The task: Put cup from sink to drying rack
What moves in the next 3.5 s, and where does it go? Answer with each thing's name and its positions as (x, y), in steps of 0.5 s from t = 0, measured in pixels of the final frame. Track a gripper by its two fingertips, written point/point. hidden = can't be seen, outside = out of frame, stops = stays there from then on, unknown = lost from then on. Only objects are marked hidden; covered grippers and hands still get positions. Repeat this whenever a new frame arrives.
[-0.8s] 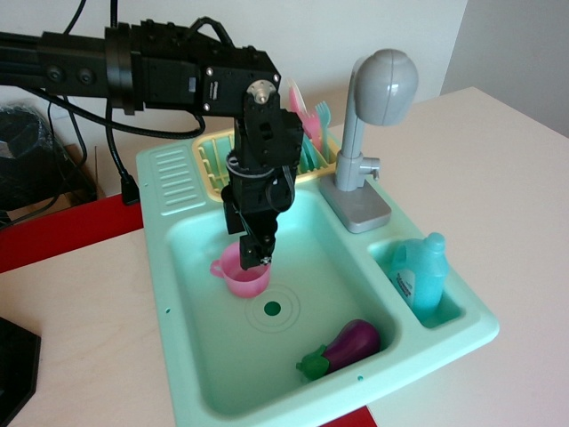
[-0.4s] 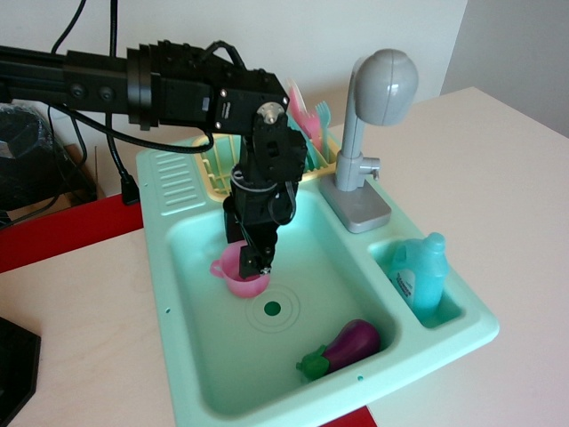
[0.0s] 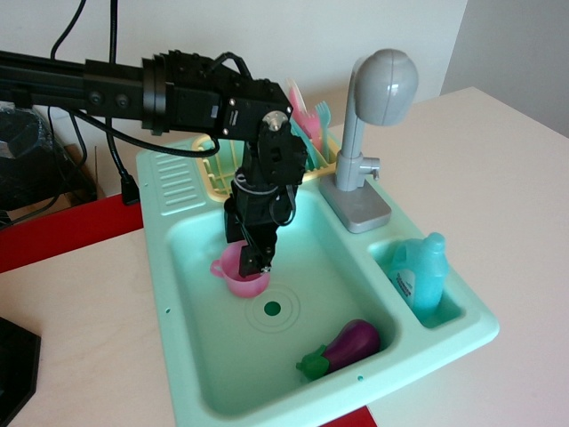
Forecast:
pink plastic cup: (244, 270) (248, 271) (248, 279) (252, 260) (253, 218) (239, 174) (229, 154) (242, 165)
black robot gripper: (243, 276)/(230, 242) (240, 282)/(229, 255) (236, 275)/(231, 263) (238, 249)/(236, 243) (238, 209)/(235, 203) (225, 166)/(222, 161) (216, 149)/(214, 143) (229, 160)/(227, 155)

